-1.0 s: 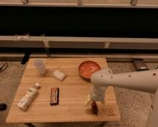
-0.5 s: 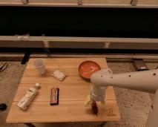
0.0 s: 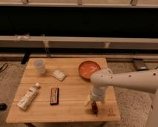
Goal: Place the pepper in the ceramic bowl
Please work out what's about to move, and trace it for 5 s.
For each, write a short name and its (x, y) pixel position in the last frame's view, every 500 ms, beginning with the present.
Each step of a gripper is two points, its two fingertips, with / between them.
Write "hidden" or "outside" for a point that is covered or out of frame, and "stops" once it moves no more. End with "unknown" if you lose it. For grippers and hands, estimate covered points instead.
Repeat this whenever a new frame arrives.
dark red pepper: (95, 108) (95, 108) (95, 108) (95, 108) (94, 108) (94, 108) (95, 105) (95, 97) (94, 85) (93, 76) (92, 72)
orange ceramic bowl: (90, 70) (90, 70) (90, 70) (90, 70) (90, 70) (90, 70) (90, 70) (90, 70) (89, 68) (89, 66) (89, 66)
robot's right gripper: (85, 106)/(103, 105) (85, 106)/(103, 105) (85, 106)/(103, 105) (85, 106)/(103, 105) (86, 105)/(103, 104) (86, 106)/(101, 103) (90, 106)/(96, 105) (94, 100)/(95, 99) (93, 86)/(94, 86) (90, 76)/(91, 76) (90, 73)/(91, 73)

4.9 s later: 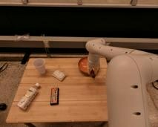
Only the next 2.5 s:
dark red pepper: (93, 73) (92, 71) (92, 70) (91, 68) (90, 67) (89, 66)
robot's right gripper: (90, 73)/(91, 73) (90, 70)/(91, 70) (87, 68)/(92, 67) (83, 69)/(96, 68) (83, 67)/(97, 67) (84, 65)/(99, 66)

